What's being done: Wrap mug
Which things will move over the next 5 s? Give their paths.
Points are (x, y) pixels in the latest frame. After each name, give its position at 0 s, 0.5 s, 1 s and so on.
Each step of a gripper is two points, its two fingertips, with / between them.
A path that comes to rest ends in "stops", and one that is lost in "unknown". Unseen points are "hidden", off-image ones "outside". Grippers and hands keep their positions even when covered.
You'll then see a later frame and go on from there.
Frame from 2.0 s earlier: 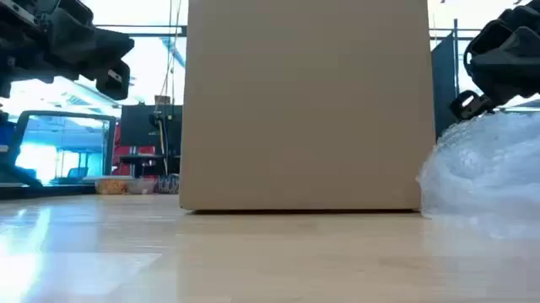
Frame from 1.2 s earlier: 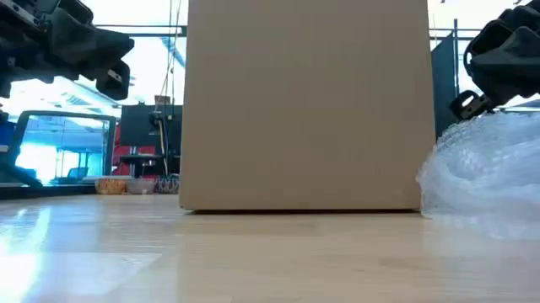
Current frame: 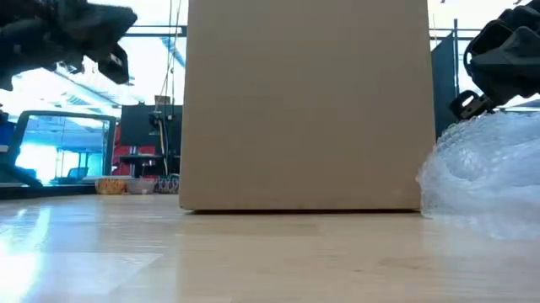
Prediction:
brown cardboard box: (307, 99) (307, 99) (307, 99) (307, 99) (307, 99) (307, 99) (304, 98) (290, 96) (279, 98) stops
clear bubble wrap sheet: (491, 162) (491, 162) (491, 162) (491, 162) (491, 162) (491, 162) (491, 162) (486, 164) (482, 165) stops
left gripper: (137, 17)/(131, 11) (138, 13)/(132, 8) (138, 13)/(132, 8) (138, 13)/(132, 8) outside (173, 2)/(167, 0) (187, 41)/(181, 38) (201, 80)/(196, 77) (200, 108)/(196, 106) (187, 127)/(181, 124) (167, 104)/(162, 98)
right gripper: (471, 62)/(467, 67) (471, 62)/(467, 67) (471, 62)/(467, 67) (471, 62)/(467, 67) (466, 18)/(467, 21) (445, 12)/(448, 15) (417, 46)/(421, 49) (378, 74)/(382, 77) (355, 98)/(359, 101) (368, 124)/(372, 126) (401, 123)/(401, 122)

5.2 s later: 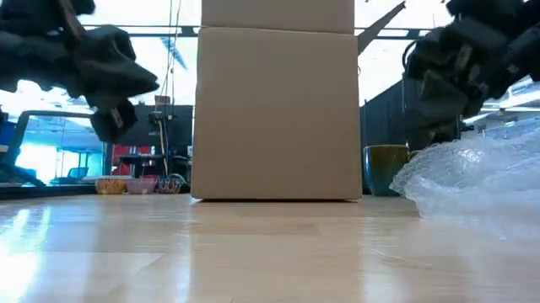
clear bubble wrap sheet: (479, 167) (479, 168) (478, 169) (478, 170) (477, 170) (477, 171) (476, 165) (474, 157) (473, 149) (429, 118) (374, 82)
left gripper: (159, 86)/(155, 78) (128, 16)/(123, 4) outside outside outside outside outside outside outside outside outside
right gripper: (417, 116)/(413, 113) (393, 9)/(398, 11) outside outside outside outside outside outside outside outside outside

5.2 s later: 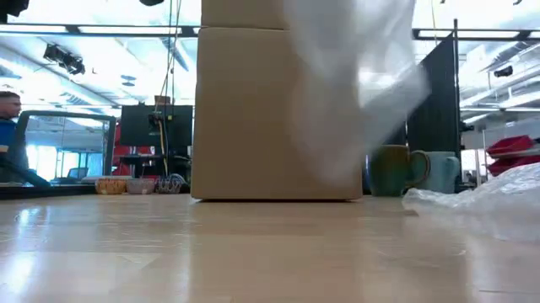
clear bubble wrap sheet: (353, 67) (263, 84) (328, 145) (365, 188) (315, 212) (276, 227) (278, 234) (278, 234) (278, 229) (280, 226) (282, 224)
clear bubble wrap sheet: (494, 205) (494, 205) (494, 205) (494, 205) (494, 205) (494, 205) (494, 204) (500, 201) (513, 200) (520, 200) (521, 199)
left gripper: outside outside outside (261, 193)/(256, 189) (182, 198)/(178, 194) (211, 117)/(209, 111) (229, 183)/(222, 183) (195, 175)/(189, 176) (215, 172)/(209, 174) (192, 181)/(186, 183) (129, 192)/(124, 192)

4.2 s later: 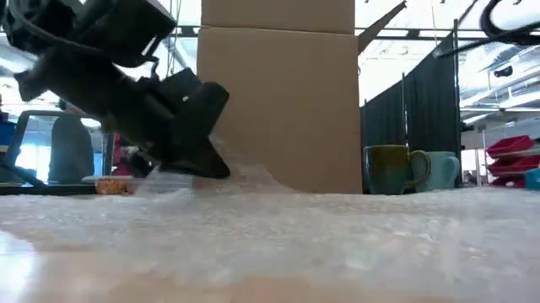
brown cardboard box: (278, 100) (278, 100) (278, 100) (278, 100) (278, 100) (278, 100) (278, 100) (281, 100) (287, 100) (284, 100) (256, 98)
clear bubble wrap sheet: (519, 200) (520, 199) (521, 199) (521, 199) (522, 197) (525, 189) (525, 196) stops
left gripper: (229, 174)/(223, 177) (167, 185)/(161, 187) (127, 181)/(122, 181) (173, 123)/(168, 122) (187, 102)/(181, 104) (187, 101)/(182, 103) (188, 100)/(183, 103) (188, 100)/(183, 103) (197, 81)/(192, 83) (217, 34)/(212, 38) (221, 13)/(216, 19)
right gripper: outside outside outside outside outside outside outside (494, 111)/(499, 111) (469, 123)/(475, 123) (407, 110)/(412, 112) (338, 101)/(343, 103)

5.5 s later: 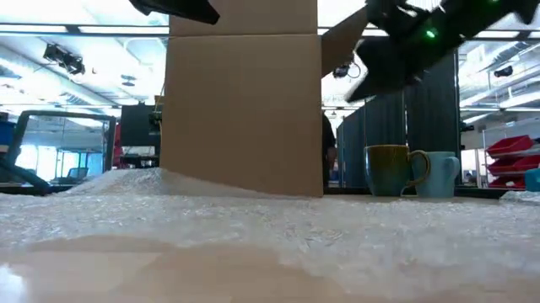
clear bubble wrap sheet: (283, 225) (283, 225) (283, 225) (283, 225) (283, 225) (283, 225) (283, 225) (283, 225) (283, 225) (278, 211) (276, 202)
teal and brown glazed mug: (391, 170) (391, 170) (391, 170) (391, 170) (391, 170) (391, 170) (389, 167) (413, 136) (423, 93) (461, 133) (425, 125)
left gripper: (219, 18)/(214, 23) (221, 14)/(216, 21) (225, 18)/(219, 24) (231, 28)/(226, 33) (231, 29)/(227, 34) (231, 29)/(227, 34) (231, 29)/(227, 34) (231, 29)/(227, 34) (235, 24)/(230, 30) (242, 30)/(237, 36) (215, 85)/(210, 90)
right gripper: (346, 100)/(351, 101) (456, 141)/(462, 141) (437, 114)/(443, 115) (391, 124)/(398, 125) (374, 145)/(385, 143) (373, 155)/(382, 153) (372, 157)/(380, 155) (402, 115)/(410, 112) (424, 45)/(435, 43) (467, 96)/(475, 93) (432, 94)/(440, 89)

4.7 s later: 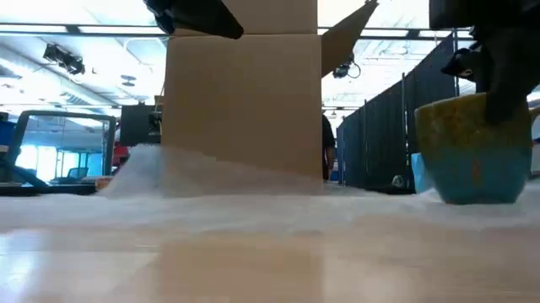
clear bubble wrap sheet: (274, 202) (278, 203) (278, 203) (277, 204) (277, 205) (275, 218) stops
teal and brown glazed mug: (483, 149) (387, 110) (320, 121) (305, 124) (305, 124) (289, 110) (289, 133) (292, 139) (289, 143) (285, 146) (284, 146)
left gripper: (244, 32)/(238, 38) (196, 120)/(191, 125) (139, 180)/(133, 183) (84, 195)/(75, 196) (122, 181)/(116, 185) (77, 195)/(67, 197) (171, 59)/(165, 63) (220, 12)/(215, 17) (224, 17)/(219, 22) (223, 25)/(218, 30) (226, 25)/(222, 30)
right gripper: (491, 125)/(498, 120) (393, 74)/(401, 69) (320, 92)/(328, 87) (303, 100)/(310, 94) (302, 103)/(310, 97) (289, 77)/(298, 72) (291, 105)/(299, 99) (290, 112)/(298, 106) (278, 107)/(291, 102) (268, 93)/(284, 89) (273, 47)/(281, 44)

